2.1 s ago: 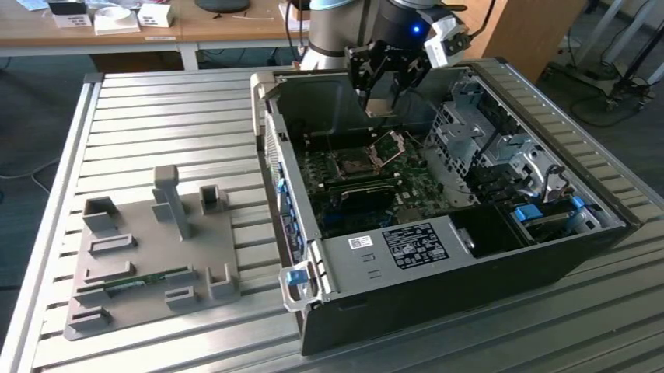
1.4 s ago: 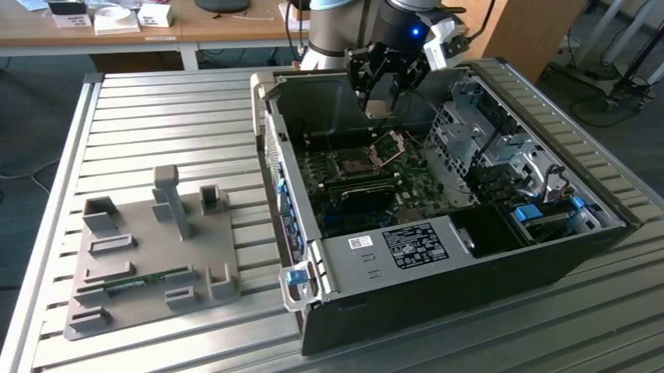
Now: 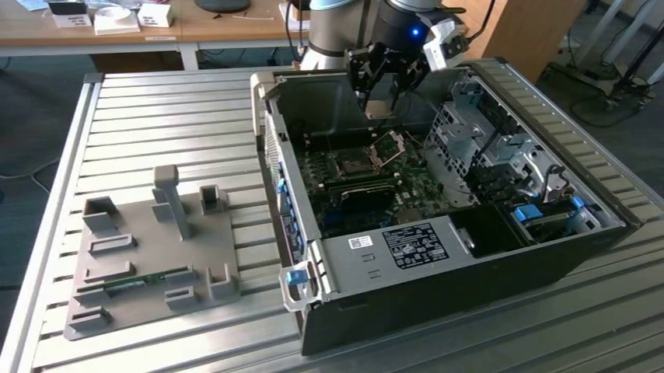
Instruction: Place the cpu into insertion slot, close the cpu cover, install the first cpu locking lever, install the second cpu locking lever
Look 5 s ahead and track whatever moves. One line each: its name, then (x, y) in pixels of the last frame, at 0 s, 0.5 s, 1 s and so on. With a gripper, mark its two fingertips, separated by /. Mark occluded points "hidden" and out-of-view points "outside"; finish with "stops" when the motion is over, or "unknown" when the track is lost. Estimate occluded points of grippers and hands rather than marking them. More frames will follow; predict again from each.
cpu chip: (379, 109) (378, 112) (377, 113) (377, 114) (376, 115) (376, 117) (375, 118) stops
gripper: (388, 107)/(364, 109) (388, 109)/(364, 111) (387, 111)/(363, 114) (387, 112)/(363, 114) (387, 113)/(363, 115) (386, 115)/(363, 117) stops

